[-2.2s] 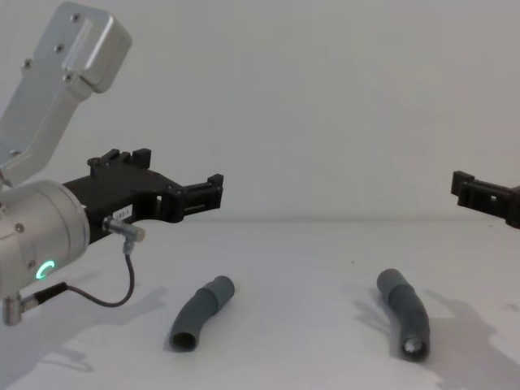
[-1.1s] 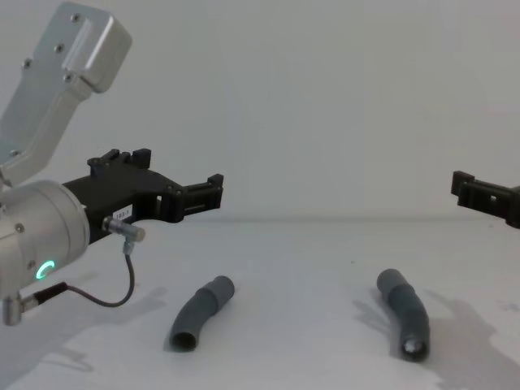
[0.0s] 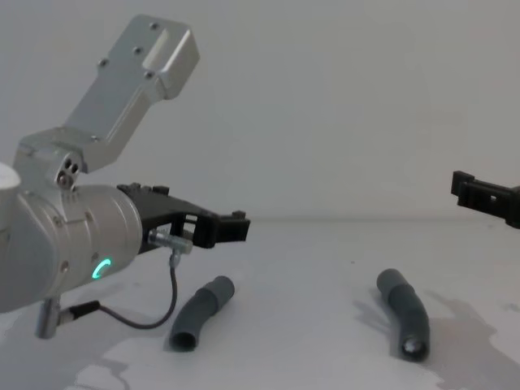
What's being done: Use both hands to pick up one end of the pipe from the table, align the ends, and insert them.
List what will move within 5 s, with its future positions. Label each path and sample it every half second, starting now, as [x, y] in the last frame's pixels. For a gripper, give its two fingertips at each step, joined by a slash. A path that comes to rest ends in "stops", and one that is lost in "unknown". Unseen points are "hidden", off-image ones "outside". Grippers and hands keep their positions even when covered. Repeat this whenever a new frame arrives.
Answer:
gray hose with white connector: [204, 309] [204, 309] [204, 309] [204, 309] [204, 309] [202, 308] [200, 307] [206, 297] [218, 281] [239, 256] [261, 235]
robot's left gripper: [166, 194]/[237, 221] [153, 217]/[225, 246] [156, 236]/[226, 262] [154, 252]/[222, 274] [167, 268]/[232, 290] [182, 278]/[238, 301] [202, 288]/[227, 299] [206, 287]/[227, 296] [224, 260]/[244, 269] [252, 232]/[270, 241] [282, 217]/[298, 228]

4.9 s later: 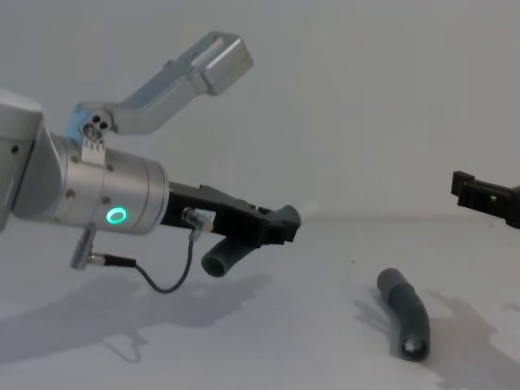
gray hose with white connector: [257, 236] [277, 228] [264, 228] [227, 233] [216, 237] [223, 238] stops
robot's left gripper: [276, 219]/[292, 230] [303, 215]/[317, 227] [302, 223]/[309, 236] [257, 230]/[255, 244] [252, 232]/[250, 246] [259, 231]/[257, 246] stops
robot's right gripper: [455, 179]/outside [455, 179]/outside [455, 179]/outside [455, 179]/outside [455, 179]/outside [433, 175]/[506, 164] [372, 209]/[443, 190] [365, 254]/[434, 227] [388, 267]/[458, 242] [389, 282]/[461, 260] [371, 294]/[441, 272]

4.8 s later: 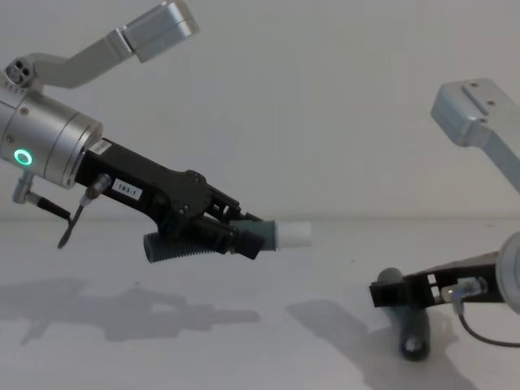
gray corrugated hose: [408, 313] [408, 313] [408, 313] [408, 312] [410, 308] [404, 293] [389, 250] [377, 206] [376, 182] [374, 157] [393, 162]
robot's right gripper: [377, 290]/[448, 267] [370, 299]/[440, 276] [374, 304]/[444, 285] [386, 305]/[438, 293] [399, 297]/[419, 293] [388, 281]/[405, 278] [370, 236]/[385, 231] [356, 190]/[370, 183] [349, 162]/[360, 151] [354, 152]/[361, 136] [382, 163]/[384, 141]

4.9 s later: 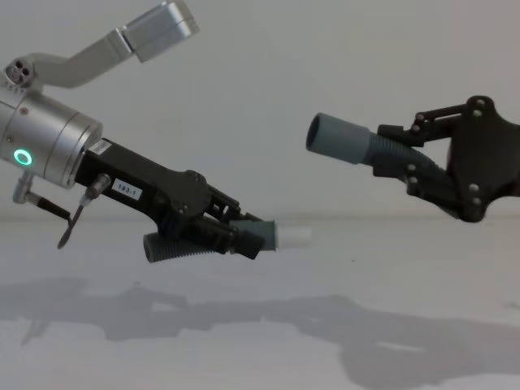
gray hose with white connector: [227, 240] [227, 240] [227, 240] [227, 240] [227, 240] [227, 240] [227, 240] [227, 240] [234, 238] [243, 236] [248, 237]
gray corrugated hose: [388, 157] [409, 183] [402, 202] [404, 217] [400, 228] [399, 234] [404, 236] stops
robot's left gripper: [261, 232]/[260, 246] [261, 232]/[260, 246] [261, 232]/[260, 246] [261, 232]/[260, 246] [261, 232]/[260, 246] [261, 232]/[260, 246] [261, 232]/[260, 246] [261, 232]/[260, 246] [268, 228]/[267, 242] [277, 228]/[278, 241] [282, 228]/[283, 241]
robot's right gripper: [374, 157]/[377, 137] [401, 191]/[399, 166] [394, 209]/[391, 184] [395, 224]/[392, 200] [392, 235]/[389, 212] [387, 239]/[385, 218] [396, 241]/[394, 220] stops

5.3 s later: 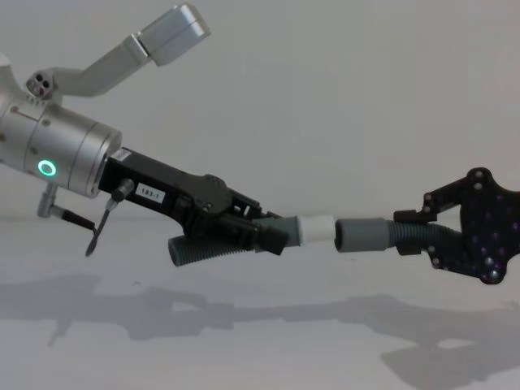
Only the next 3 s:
gray hose with white connector: [250, 238] [252, 244] [255, 248] [259, 249] [263, 249] [270, 249] [278, 253]
robot's left gripper: [284, 230]/[284, 242] [283, 237]/[284, 249] [287, 240]/[288, 252] [290, 241]/[291, 252] [294, 241]/[295, 253] [300, 240]/[301, 251] [308, 245]/[309, 256]

